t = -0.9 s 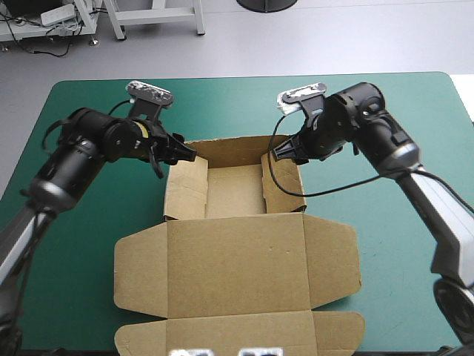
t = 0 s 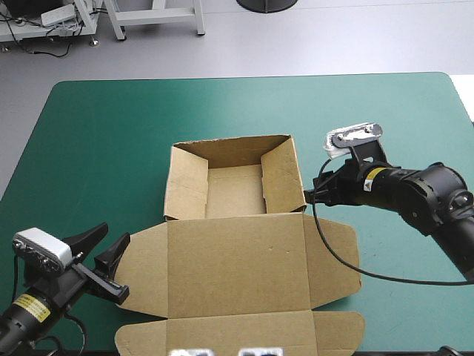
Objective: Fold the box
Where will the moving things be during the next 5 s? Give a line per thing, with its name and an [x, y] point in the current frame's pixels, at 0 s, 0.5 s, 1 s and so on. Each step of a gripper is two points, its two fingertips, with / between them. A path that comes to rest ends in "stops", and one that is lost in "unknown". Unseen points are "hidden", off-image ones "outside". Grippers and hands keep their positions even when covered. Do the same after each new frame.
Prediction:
brown cardboard box: [237, 250] [237, 250] [237, 250] [269, 240] [323, 223] [358, 216] [382, 215] [390, 215] stops
left gripper: [105, 225]/[127, 235] [106, 231]/[128, 240] [107, 232]/[129, 242] [108, 234]/[129, 244] [108, 235]/[129, 246] [108, 238]/[130, 248] [109, 241]/[130, 251] [109, 242]/[130, 252] [109, 241]/[130, 251] [109, 238]/[130, 248] [129, 244]/[138, 250]
right gripper: [305, 197]/[314, 181] [284, 170]/[301, 160] [274, 174]/[292, 169] [314, 171]/[325, 167] [384, 153]/[391, 152] [430, 155]/[435, 154] [462, 167]/[464, 168] [472, 147]/[473, 152] [419, 141]/[431, 140] [323, 181]/[328, 162] [320, 237]/[316, 220]

